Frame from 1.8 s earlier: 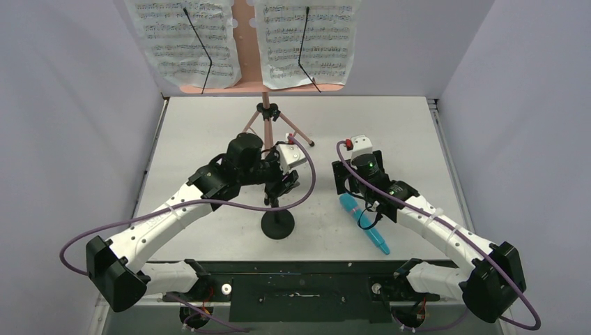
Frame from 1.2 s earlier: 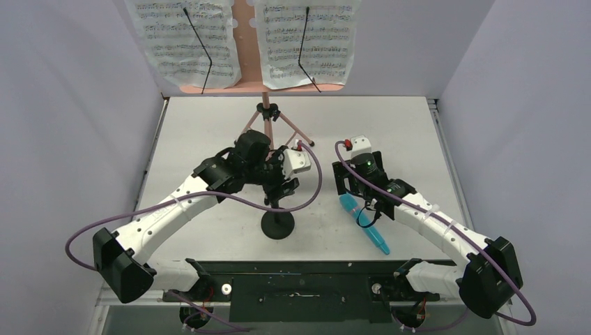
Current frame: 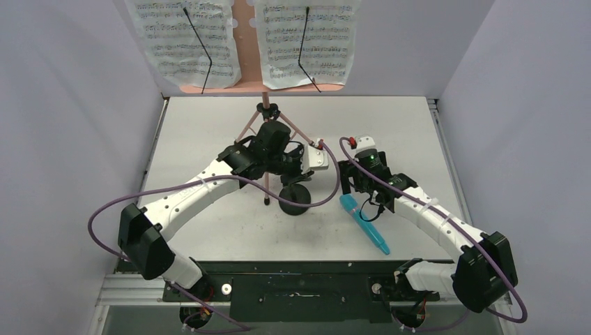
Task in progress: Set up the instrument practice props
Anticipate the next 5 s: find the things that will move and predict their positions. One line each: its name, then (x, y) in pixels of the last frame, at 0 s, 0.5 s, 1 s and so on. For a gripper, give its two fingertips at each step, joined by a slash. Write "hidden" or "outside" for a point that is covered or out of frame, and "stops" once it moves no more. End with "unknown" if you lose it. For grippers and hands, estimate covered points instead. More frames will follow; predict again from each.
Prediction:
blue toy microphone: (364, 223) (364, 223) (364, 223) (364, 223) (364, 223) (362, 220) (360, 191) (364, 151) (353, 128) (346, 122) (345, 124)
robot's left gripper: (311, 174)/(311, 178) (321, 161)/(321, 179) (318, 141)/(326, 172) (297, 137)/(316, 163) (289, 131)/(311, 156) (287, 126)/(310, 150) (291, 129)/(313, 151) (303, 128)/(322, 149) (329, 131)/(339, 152) (345, 139)/(349, 154) (348, 146)/(350, 154)
robot's right gripper: (346, 183)/(372, 176) (348, 193)/(373, 185) (349, 195)/(373, 186) (346, 202)/(370, 192) (344, 213)/(356, 207) (344, 207)/(354, 202) (348, 178)/(360, 173) (355, 140)/(369, 134) (345, 119)/(358, 110) (338, 114)/(349, 105) (339, 114)/(352, 105)

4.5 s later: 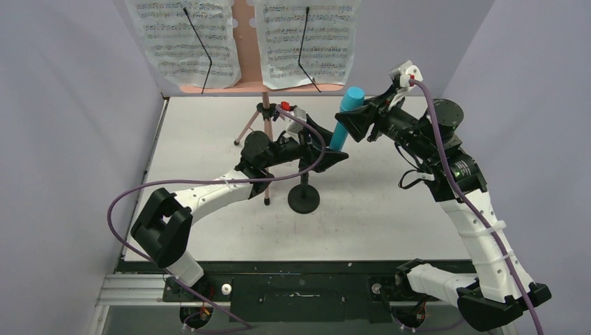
blue toy microphone: (345, 121) (344, 125) (338, 126) (337, 127) (338, 126) (341, 122) (347, 133) (351, 153) (354, 162) (349, 159) (338, 154)
robot's left gripper: (345, 140)/(349, 153) (348, 146)/(350, 154) (341, 149)/(342, 157) (340, 150)/(341, 158) (337, 148)/(339, 156) (316, 127)/(329, 152) (304, 131)/(317, 156) (304, 151)/(306, 182) (308, 150)/(309, 179) stops
robot's right gripper: (338, 113)/(349, 104) (338, 116)/(354, 105) (331, 129)/(353, 111) (324, 124)/(340, 111) (325, 121)/(332, 114) (329, 116)/(337, 110) (336, 130)/(345, 124) (339, 148)/(348, 141) (345, 161)/(354, 155) (339, 155)/(348, 149) (327, 149)/(335, 142)

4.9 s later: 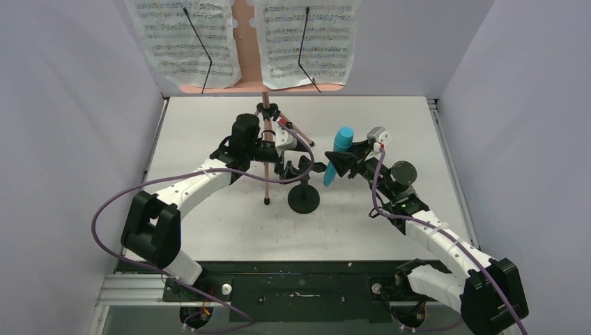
blue toy microphone: (338, 155) (337, 147) (340, 148) (340, 151) (335, 152) (327, 153) (324, 154) (323, 154) (323, 155) (331, 162) (332, 164)
robot's left gripper: (310, 151)/(310, 177) (306, 156)/(308, 180) (305, 149)/(308, 175) (310, 151)/(311, 174) (310, 157)/(310, 163) (310, 156)/(310, 163) (310, 157)/(310, 164) (309, 155)/(309, 166) (305, 141)/(308, 167) (301, 140)/(306, 167) (293, 138)/(302, 165)
robot's right gripper: (327, 151)/(335, 144) (325, 143)/(333, 137) (329, 145)/(337, 138) (330, 148)/(338, 141) (324, 149)/(332, 142) (315, 150)/(322, 143) (312, 150)/(319, 143) (311, 150)/(318, 143) (311, 150)/(318, 143) (308, 155)/(324, 139) (309, 159)/(329, 139)

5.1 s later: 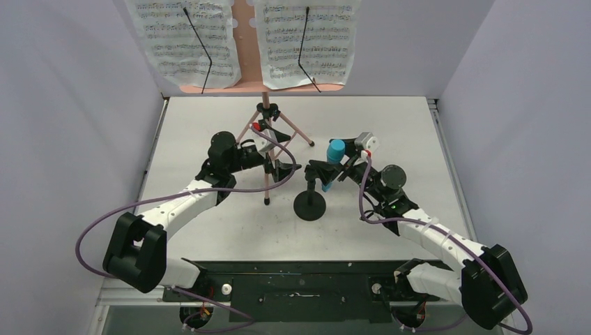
robot's left gripper: (291, 138)/(302, 165) (280, 144)/(295, 166) (265, 147)/(285, 166) (241, 158)/(266, 167) (226, 166)/(251, 169) (224, 173)/(247, 175) (207, 172)/(230, 172) (198, 175)/(222, 173) (198, 176)/(222, 176) (198, 171)/(223, 172) (198, 171)/(223, 172)
robot's right gripper: (310, 160)/(330, 140) (319, 168)/(339, 149) (333, 183)/(355, 164) (343, 187)/(367, 173) (351, 182)/(377, 178) (360, 177)/(385, 182) (375, 173)/(400, 181) (385, 179)/(411, 184) (384, 177)/(410, 181) (382, 173)/(407, 176) (377, 173)/(402, 173)

